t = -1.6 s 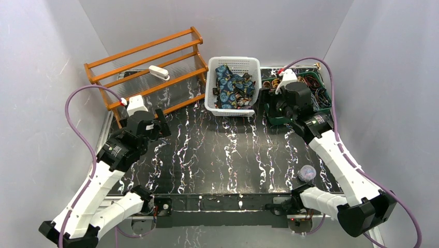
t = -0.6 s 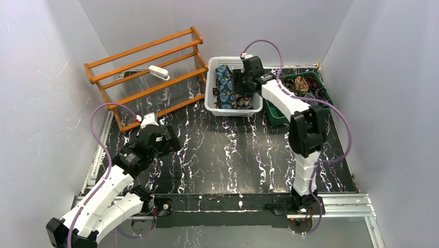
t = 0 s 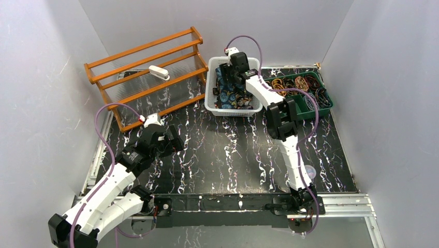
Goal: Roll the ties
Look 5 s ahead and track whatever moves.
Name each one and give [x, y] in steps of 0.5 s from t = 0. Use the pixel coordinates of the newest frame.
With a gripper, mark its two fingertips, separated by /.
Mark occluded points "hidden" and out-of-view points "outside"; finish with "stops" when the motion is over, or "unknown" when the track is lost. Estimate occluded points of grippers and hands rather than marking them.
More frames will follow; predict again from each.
blue patterned tie: [230, 87] [230, 87] [230, 87] [230, 87] [231, 87] [230, 88] [229, 89] [228, 90] [230, 88] [225, 86] [215, 146]
right gripper: [222, 66]/[228, 85] [224, 65]/[230, 84] [226, 64]/[232, 83] [234, 68]/[239, 82] [238, 70]/[242, 78] [233, 74]/[237, 85] [226, 80]/[231, 95] [227, 84]/[233, 95] [228, 70]/[234, 78] [226, 66]/[231, 71] [223, 133]/[227, 136]

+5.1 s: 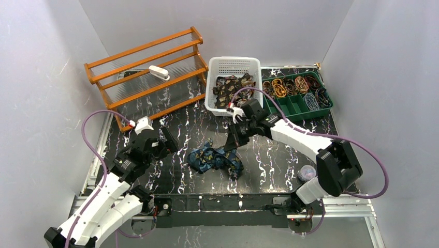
blue patterned tie: [215, 159] [226, 166] [226, 166] [226, 166] [233, 160] [234, 159] [235, 158] [220, 161] [217, 162] [219, 161] [221, 159]
left gripper: [165, 127]/[177, 150] [184, 135]/[193, 160] [198, 141]/[198, 169] [200, 150]/[198, 170] [213, 157]/[211, 178] [197, 150]/[203, 172] [180, 143]/[193, 165] [173, 146]/[185, 167] [184, 145]/[191, 168] [192, 145]/[197, 169] [194, 146]/[199, 170]
right gripper: [224, 148]/[228, 151] [245, 131]/[241, 155] [256, 143]/[248, 169] [255, 152]/[252, 172] [252, 138]/[255, 145] [231, 142]/[236, 150] [210, 146]/[216, 157] [218, 139]/[221, 160] [235, 135]/[234, 161] [247, 133]/[242, 159] [251, 130]/[245, 154]

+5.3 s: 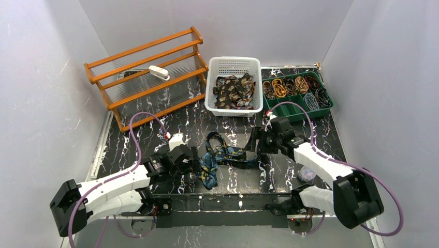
blue patterned tie: [223, 158] [224, 159] [225, 159] [229, 158] [232, 159] [235, 159] [234, 158] [228, 154] [227, 160] [230, 161] [231, 160]
left gripper: [195, 147]/[200, 171] [195, 148]/[200, 171] [196, 148]/[200, 172] [199, 149]/[202, 172] [208, 153]/[207, 171] [217, 157]/[213, 171] [210, 157]/[204, 168] [188, 153]/[182, 162] [183, 147]/[175, 160] [183, 146]/[181, 163] [182, 144]/[188, 165]
right gripper: [254, 128]/[247, 151] [258, 134]/[254, 151] [262, 139]/[262, 152] [268, 140]/[268, 151] [264, 132]/[261, 147] [260, 125]/[254, 144] [256, 124]/[250, 145] [252, 132]/[249, 155] [254, 146]/[250, 172] [254, 140]/[251, 165] [258, 134]/[255, 156]

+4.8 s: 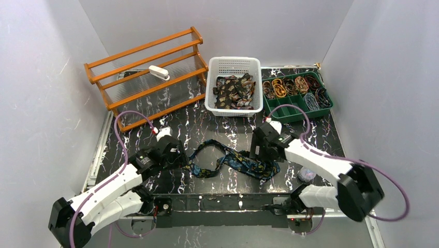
blue patterned tie: [231, 162] [231, 157] [231, 153] [238, 151] [239, 152] [239, 152] [238, 152] [237, 152] stops
left gripper: [183, 145]/[188, 165] [181, 143]/[187, 164] [178, 141]/[187, 163] [173, 142]/[184, 164] [172, 144]/[184, 165] [171, 145]/[184, 165] [168, 145]/[180, 164] [168, 147]/[178, 163] [169, 148]/[178, 162] [169, 148]/[178, 162] [166, 146]/[176, 162]
right gripper: [254, 135]/[252, 159] [264, 132]/[263, 149] [274, 129]/[275, 139] [283, 142]/[287, 149] [271, 131]/[268, 143] [275, 131]/[277, 143] [280, 133]/[282, 143] [259, 142]/[259, 150] [229, 155]/[228, 161] [216, 168]/[223, 174] [207, 157]/[215, 165]

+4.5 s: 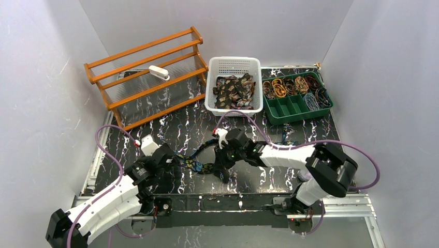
blue patterned tie: [237, 152] [234, 150] [231, 148] [228, 148] [226, 148] [225, 149] stops
left gripper: [169, 148]/[178, 162] [166, 146]/[176, 161] [162, 144]/[175, 161] [159, 143]/[172, 160] [155, 143]/[169, 159] [158, 141]/[171, 157] [163, 141]/[170, 152] [156, 140]/[159, 150] [152, 139]/[154, 149] stops
right gripper: [215, 169]/[222, 175] [207, 156]/[214, 164] [198, 144]/[206, 152] [191, 139]/[198, 148] [182, 137]/[188, 148] [187, 132]/[196, 144] [191, 140]/[204, 151] [192, 144]/[202, 153] [194, 152]/[203, 161] [195, 158]/[204, 168] [193, 160]/[203, 169]

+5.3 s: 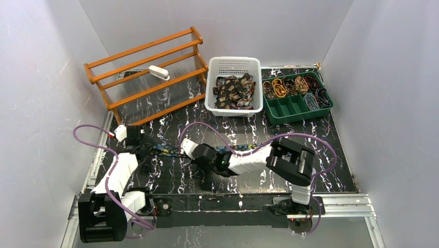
left gripper: [152, 140]/[154, 150] [151, 146]/[152, 155] [150, 151]/[150, 159] [150, 151]/[150, 159] [147, 151]/[147, 159] [143, 150]/[143, 158] [140, 150]/[141, 158] [139, 147]/[138, 155] [139, 142]/[135, 158] [142, 139]/[135, 159] [151, 138]/[142, 158]
right gripper: [192, 161]/[202, 171] [220, 137]/[223, 152] [252, 118]/[249, 135] [277, 127]/[274, 137] [275, 137]/[276, 146] [276, 141]/[281, 148] [276, 144]/[281, 152] [284, 140]/[288, 148] [285, 131]/[289, 141] [283, 136]/[287, 143] [286, 136]/[290, 143]

